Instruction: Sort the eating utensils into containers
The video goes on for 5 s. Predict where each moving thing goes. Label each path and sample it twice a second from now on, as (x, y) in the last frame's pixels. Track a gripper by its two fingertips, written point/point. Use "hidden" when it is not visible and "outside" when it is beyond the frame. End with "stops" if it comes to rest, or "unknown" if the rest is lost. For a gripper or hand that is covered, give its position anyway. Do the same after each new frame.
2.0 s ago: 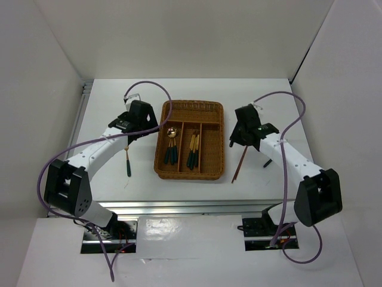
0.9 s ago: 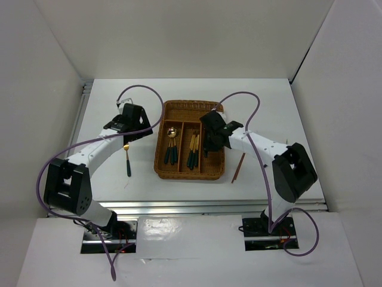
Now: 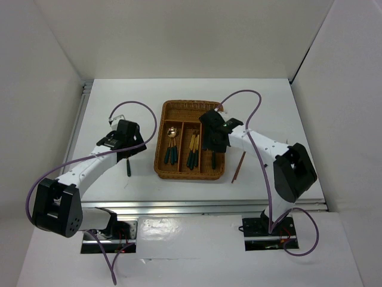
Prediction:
gold fork with green handle: (128, 158) (128, 158) (128, 158) (127, 157) (127, 156) (143, 129) (185, 131) (207, 140) (210, 147) (210, 152) (209, 155)
robot's left gripper: (125, 154)/(141, 147) (121, 171)/(136, 164) (122, 173)/(134, 168) (127, 167)/(131, 165) (127, 167)/(130, 165) (142, 137)/(146, 136) (189, 135)/(193, 135) (208, 146)/(212, 146) (208, 157)/(212, 157) (205, 156)/(217, 155) (191, 121)/(204, 119)
robot's right gripper: (206, 149)/(216, 151) (243, 132)/(253, 137) (246, 134)/(256, 139) (247, 135)/(257, 140) (248, 133)/(258, 138) (259, 137)/(268, 143) (267, 146)/(276, 153) (265, 154)/(275, 162) (265, 155)/(274, 163) (266, 155)/(275, 163) (267, 159)/(275, 166)

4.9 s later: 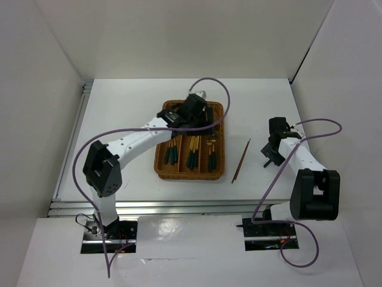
gold fork with green handle: (276, 154) hidden hidden hidden hidden hidden (209, 150) stops
robot's left gripper: (201, 133)/(215, 132) (175, 119)/(189, 116) (159, 116)/(172, 112) (132, 112)/(147, 106) (134, 121)/(147, 115) (132, 123)/(149, 115) (131, 123)/(147, 115) (132, 126)/(148, 119) (135, 127)/(150, 121) stops
robot's right gripper: (268, 157)/(276, 163) (266, 162)/(273, 168) (267, 164)/(270, 166) (266, 157)/(268, 158) (222, 135)/(224, 136) (213, 152)/(216, 153) (210, 161)/(212, 161) (201, 143)/(213, 144) (242, 147)/(247, 149) (240, 163)/(243, 164) (239, 165)/(242, 166)

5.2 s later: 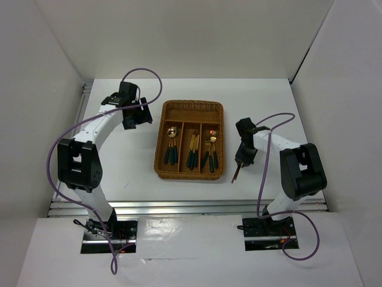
copper chopstick: (242, 159) (244, 160) (245, 161) (245, 161) (245, 161) (246, 160) (246, 149) (243, 129) (227, 101) (210, 94) (205, 95)
robot's right gripper: (239, 165)/(242, 166) (240, 167)/(243, 168) (243, 166)/(246, 168) (243, 169)/(247, 171) (242, 169)/(245, 171) (242, 169)/(243, 170) (242, 169)/(243, 169) (239, 139)/(240, 139) (220, 113)/(220, 113) (201, 103)/(201, 104) (193, 108)/(193, 108)

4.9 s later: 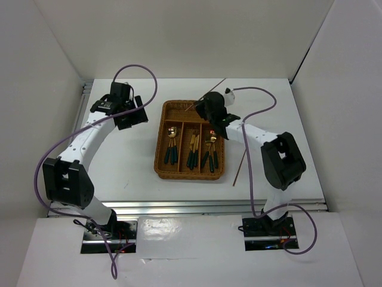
copper chopstick: (206, 94) (201, 98) (196, 100) hidden (209, 111) (209, 111) (209, 111) (210, 111) (210, 111) (207, 111) (204, 110)
robot's right gripper: (195, 104)/(195, 104) (191, 107)/(191, 108) (185, 107)/(186, 108) (183, 107)/(185, 110) (191, 100)/(198, 105) (208, 100)/(214, 105) (211, 105)/(217, 109) (212, 110)/(215, 112) (212, 109)/(213, 110) (208, 110)/(209, 111) (208, 104)/(208, 104)

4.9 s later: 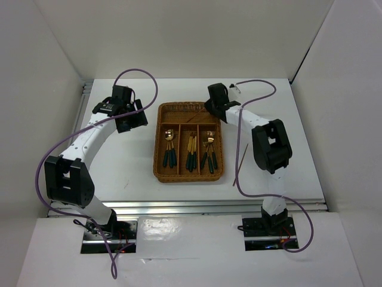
copper chopstick: (204, 110) (203, 111) (201, 111) (196, 106) (180, 107) (182, 111) (183, 114) (183, 114) (183, 114) (185, 118) (187, 121)
robot's right gripper: (207, 105)/(208, 106) (210, 105)/(210, 106) (216, 105)/(216, 106) (211, 102)/(211, 102) (194, 102)/(194, 102) (195, 105)/(195, 106) (196, 106)/(199, 113) (200, 82)/(202, 83) (198, 97)/(198, 97) (197, 107)/(197, 107) (202, 115)/(202, 115)

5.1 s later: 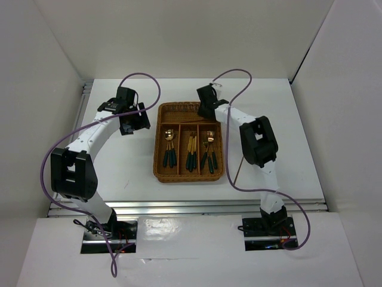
copper chopstick: (241, 165) (241, 165) (241, 165) (241, 165) (241, 165) (241, 162) (243, 150) (240, 137) (232, 124) (227, 120) (225, 123)
robot's left gripper: (133, 132)/(148, 127) (133, 133)/(150, 127) (134, 133)/(150, 127) (134, 133)/(151, 127) (134, 132)/(150, 126) (134, 129)/(151, 123) (145, 117)/(163, 113) (175, 117)/(190, 118) (204, 129)/(215, 133) (217, 135)/(226, 138) (222, 139)/(228, 139)
robot's right gripper: (203, 114)/(203, 114) (210, 80)/(228, 85) (225, 138)/(244, 145) (234, 162)/(248, 169) (235, 163)/(245, 168) (240, 164)/(243, 165) (242, 158)/(242, 158) (244, 132)/(244, 132) (233, 123)/(233, 123) (227, 118)/(227, 118) (225, 120)/(225, 120)

